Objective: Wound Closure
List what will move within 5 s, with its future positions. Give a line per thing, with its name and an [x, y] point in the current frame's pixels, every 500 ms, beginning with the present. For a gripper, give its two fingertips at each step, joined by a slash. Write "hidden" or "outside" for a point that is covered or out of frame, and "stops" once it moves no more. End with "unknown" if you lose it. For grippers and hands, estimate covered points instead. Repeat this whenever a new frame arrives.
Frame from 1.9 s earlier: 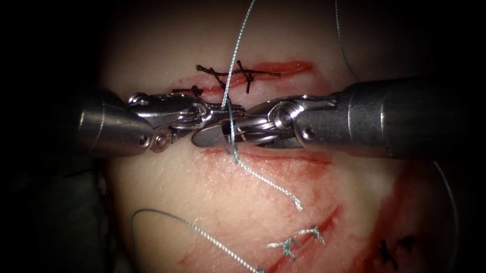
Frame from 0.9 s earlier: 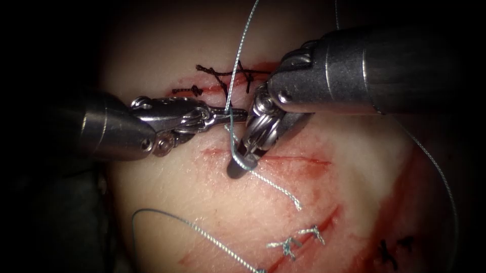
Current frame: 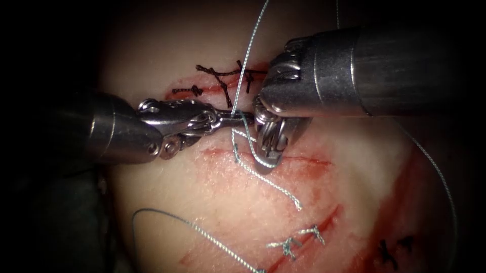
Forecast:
light blue suture thread: [241, 79] [247, 82] [248, 83] [244, 84] [240, 84] [235, 85] [239, 109] [253, 123] [266, 131] [261, 135] [260, 135]
short light blue suture tail: [272, 184] [272, 184] [273, 186] [270, 162] [266, 138] [262, 114] [257, 114] [256, 117] [264, 125] [257, 130] [256, 131]
left gripper: [254, 116]/[254, 122] [255, 125]/[255, 131] [257, 129]/[257, 135] [242, 144]/[242, 150] [228, 160]/[228, 166] [214, 175]/[214, 181] [194, 231]/[193, 238] [193, 267]/[192, 268] [209, 272]/[207, 272] [216, 272]/[214, 272] [216, 272]/[215, 272]
right gripper: [264, 173]/[260, 171] [262, 187]/[257, 186] [262, 197]/[260, 191] [260, 170]/[258, 165] [258, 143]/[256, 139] [257, 116]/[254, 112] [251, 116]/[248, 112] [251, 120]/[248, 116] [257, 128]/[254, 125] [251, 133]/[248, 129] [250, 133]/[247, 129]

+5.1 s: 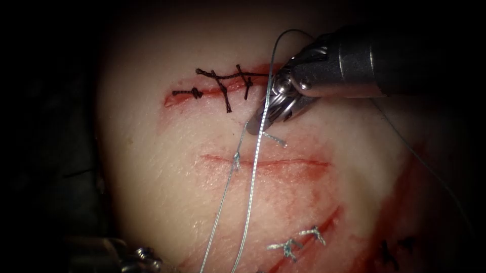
light blue suture thread: [260, 135] [232, 105] [224, 88] [226, 83] [216, 80] [195, 83] [206, 82] [215, 82] [230, 82] [235, 81] [226, 74]
short light blue suture tail: [256, 130] [244, 114] [244, 114] [244, 114] [244, 114] [245, 114] [245, 114] [245, 114] [245, 114] [243, 114] [241, 119]
left gripper: [216, 272]/[215, 272] [230, 218]/[229, 224] [251, 138]/[251, 143] [255, 103]/[255, 107] [242, 114]/[242, 118] [216, 136]/[216, 141] [223, 140]/[223, 144] [230, 144]/[230, 149] [243, 147]/[243, 151] [247, 146]/[247, 151] [239, 128]/[239, 133]
right gripper: [251, 133]/[248, 129] [268, 105]/[283, 67] [202, 169]/[205, 158] [177, 191]/[178, 186] [185, 148]/[187, 143] [212, 113]/[216, 108] [214, 120]/[219, 114] [235, 110]/[241, 105] [225, 115]/[252, 108] [226, 113]/[256, 107] [232, 117]/[237, 114]

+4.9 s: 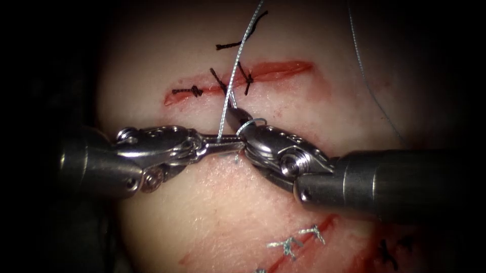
light blue suture thread: [231, 80] [206, 53] [204, 40] [214, 38] [219, 38] [223, 38] [221, 38] [216, 41] [244, 40] [259, 34] [261, 34]
short light blue suture tail: [239, 115] [246, 134] [242, 162] [230, 184] [220, 187] [216, 191] [216, 194] [228, 190] stops
left gripper: [244, 141]/[244, 147] [222, 73]/[222, 79] [219, 29]/[220, 35] [228, 12]/[230, 17] [235, 11]/[237, 17] [240, 11]/[241, 17] [237, 12]/[238, 18] [243, 20]/[246, 26] [270, 44]/[272, 51] [288, 32]/[290, 39] [292, 33]/[293, 40]
right gripper: [229, 111]/[235, 108] [242, 142]/[246, 137] [236, 172]/[238, 166] [221, 192]/[222, 186] [209, 196]/[210, 190] [206, 201]/[206, 195] [206, 202]/[206, 196] [235, 246]/[237, 199] [249, 180]/[266, 136] [216, 155]/[239, 122] [194, 151]/[218, 119]

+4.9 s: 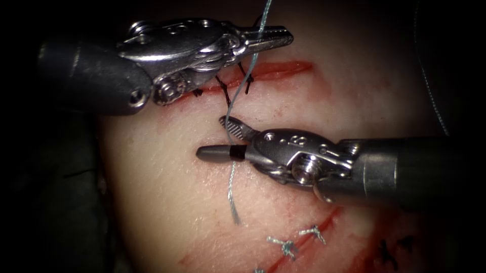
light blue suture thread: [260, 34] [263, 34] [265, 34] [267, 34] [224, 27] [192, 31] [173, 37] [153, 19] stops
left gripper: [291, 33]/[292, 39] [294, 33]/[296, 40] [297, 32]/[298, 39] [299, 31]/[300, 38] [255, 21]/[257, 28] [212, 50]/[218, 64] [162, 94]/[179, 122] [87, 91]/[115, 130] [140, 106]/[137, 118] [246, 171]/[224, 210] [246, 187]/[226, 222]
right gripper: [197, 152]/[220, 120] [184, 147]/[208, 114] [184, 141]/[200, 118] [190, 136]/[195, 128] [207, 110]/[210, 104] [236, 103]/[249, 83] [268, 109]/[293, 71] [277, 105]/[302, 66] [272, 109]/[298, 70] [280, 104]/[306, 67] [278, 103]/[305, 67]

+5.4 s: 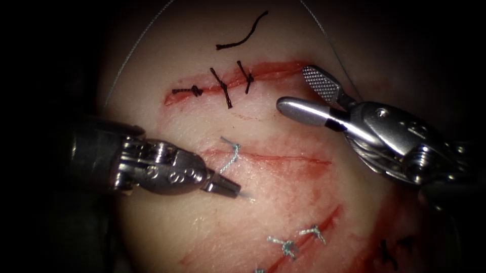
short light blue suture tail: [227, 180] [223, 108] [233, 111] [239, 111] [243, 110] [243, 111] [244, 110] [245, 109] [233, 95] [188, 87] [151, 109]
left gripper: [241, 189]/[238, 196] [226, 95]/[225, 102] [239, 100]/[239, 107] [246, 100]/[246, 107] [250, 99]/[249, 107] [250, 101]/[249, 109] [250, 102]/[249, 110] [251, 104]/[250, 111] [239, 92]/[238, 99] [193, 82]/[192, 88] [158, 98]/[158, 107]
right gripper: [276, 103]/[304, 68] [283, 148]/[300, 108] [234, 153]/[253, 113] [212, 152]/[232, 113] [200, 149]/[221, 114] [192, 145]/[215, 113] [186, 143]/[210, 112] [189, 134]/[205, 114] [201, 120]/[204, 115] [238, 101]/[253, 84] [283, 71]/[318, 35]

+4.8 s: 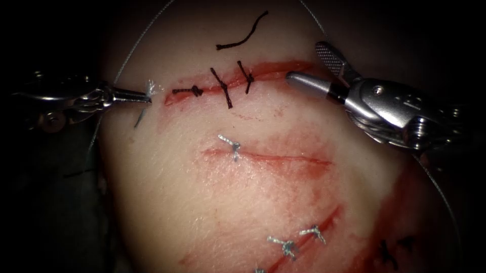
light blue suture thread: [156, 19] [156, 19] [181, 24] [309, 47] [334, 52] [334, 52] [334, 52] [334, 55] [322, 80] [271, 102] [289, 106]
short light blue suture tail: [146, 103] [156, 115] [156, 115] [156, 115] [156, 115] hidden hidden hidden [156, 115] stops
left gripper: [151, 96]/[150, 102] [157, 94]/[162, 113] [148, 84]/[164, 130] [235, 135]/[254, 187] [357, 175]/[378, 200] [439, 182]/[443, 186] [447, 184]/[448, 189] [445, 187]/[445, 190] [309, 37]/[309, 41] outside outside
right gripper: [286, 77]/[318, 42] [278, 67]/[316, 29] [296, 64]/[330, 27] [412, 22]/[441, 5] [422, 22]/[454, 0] [418, 24]/[448, 0] [416, 27]/[446, 0] [413, 28]/[442, 0] [402, 46]/[425, 9] [349, 162]/[362, 136] [298, 214]/[313, 185]

